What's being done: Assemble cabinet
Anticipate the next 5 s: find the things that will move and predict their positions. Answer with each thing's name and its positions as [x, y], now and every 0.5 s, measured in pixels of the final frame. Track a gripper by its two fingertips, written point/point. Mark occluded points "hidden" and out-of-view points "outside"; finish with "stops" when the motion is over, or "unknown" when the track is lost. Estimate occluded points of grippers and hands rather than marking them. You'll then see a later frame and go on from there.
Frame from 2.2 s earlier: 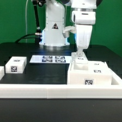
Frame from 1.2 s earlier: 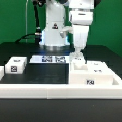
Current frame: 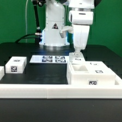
white cabinet door with tags: [77, 58] [76, 58] [76, 59] [76, 59] [75, 59] [75, 59] [76, 59] [74, 58] [74, 58] [75, 59] [75, 59]
gripper: [77, 56]/[77, 55] [76, 56]/[76, 55] [75, 56]/[75, 55] [75, 56]/[75, 55] [74, 56]/[74, 55] [75, 56]/[75, 55] [76, 56]/[76, 55] [73, 55]/[73, 54] [74, 54]/[74, 54] [75, 56]/[75, 55] [75, 56]/[75, 56]

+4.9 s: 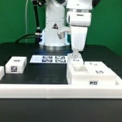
white cabinet door with tags: [75, 59] [74, 59] [74, 58] [77, 58] [77, 59] [77, 60] [77, 60] [79, 61] [81, 63] [83, 65] [85, 67]
white cabinet body with tags: [91, 74] [91, 74] [91, 74] [91, 74] [91, 74] [91, 74] [92, 74] [93, 74] [94, 74] stops
gripper: [75, 56]/[75, 56] [73, 57]/[73, 57] [74, 55]/[74, 55] [76, 55]/[76, 55] [76, 56]/[76, 56] [76, 57]/[76, 56] [77, 58]/[77, 57] [77, 58]/[77, 58] [80, 60]/[80, 60] [80, 61]/[80, 60] [84, 65]/[83, 64]

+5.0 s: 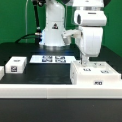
gripper: [84, 65]/[83, 64] [85, 66]/[84, 65] [86, 68]/[83, 64] [86, 66]/[81, 60] [82, 56]/[86, 53] [81, 56]/[89, 53] [73, 57]/[94, 55] [77, 57]/[100, 56] [81, 59]/[104, 59] [80, 61]/[103, 60] [75, 69]/[98, 68]

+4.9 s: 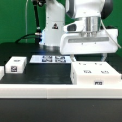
white cabinet door with tags: [86, 69] [86, 69] [86, 69] [86, 69] [86, 69] [86, 69] [86, 69] [85, 69] [85, 67] [85, 65] [86, 63]
white cabinet body with tags: [95, 74] [95, 74] [95, 74] [95, 74] [95, 74] [95, 74] [95, 74] [94, 73] [94, 72] [94, 71] [94, 69]
gripper: [77, 67]/[99, 66] [75, 70]/[97, 69] [75, 72]/[97, 71] [77, 72]/[98, 71] [76, 73]/[98, 71] [76, 73]/[98, 72] [80, 73]/[89, 72] [82, 73]/[87, 72] [83, 67]/[88, 67] [82, 61]/[87, 61] [82, 59]/[88, 59]

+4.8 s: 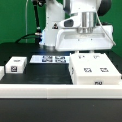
white cabinet door with tags: [85, 64] [86, 62] [86, 60] [87, 59] [87, 59] [88, 60] [88, 60] [89, 60] [89, 60] [89, 60] [87, 61]
white cabinet body with tags: [94, 70] [95, 67] [95, 65] [95, 64] [95, 63] [96, 62] [96, 62] [97, 62] [96, 62] [97, 61] [94, 62]
gripper: [81, 63]/[87, 63] [83, 53]/[89, 53] [84, 53]/[89, 52] [86, 46]/[91, 46] [85, 46]/[90, 46] [89, 43]/[93, 43] [89, 41]/[93, 41] [90, 40]/[93, 40] [91, 38]/[92, 38] [93, 37]/[94, 37] [91, 37]/[91, 37]

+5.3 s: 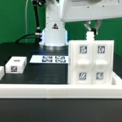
white cabinet door with tags: [83, 64] [80, 68] stops
gripper: [92, 35]/[92, 35] [95, 36]/[95, 36] [90, 37]/[100, 36] [83, 37]/[107, 36] [78, 44]/[102, 43] [75, 45]/[99, 44] [45, 51]/[69, 50] [33, 51]/[57, 50] [11, 53]/[34, 53] [3, 54]/[26, 54] [4, 59]/[26, 59]

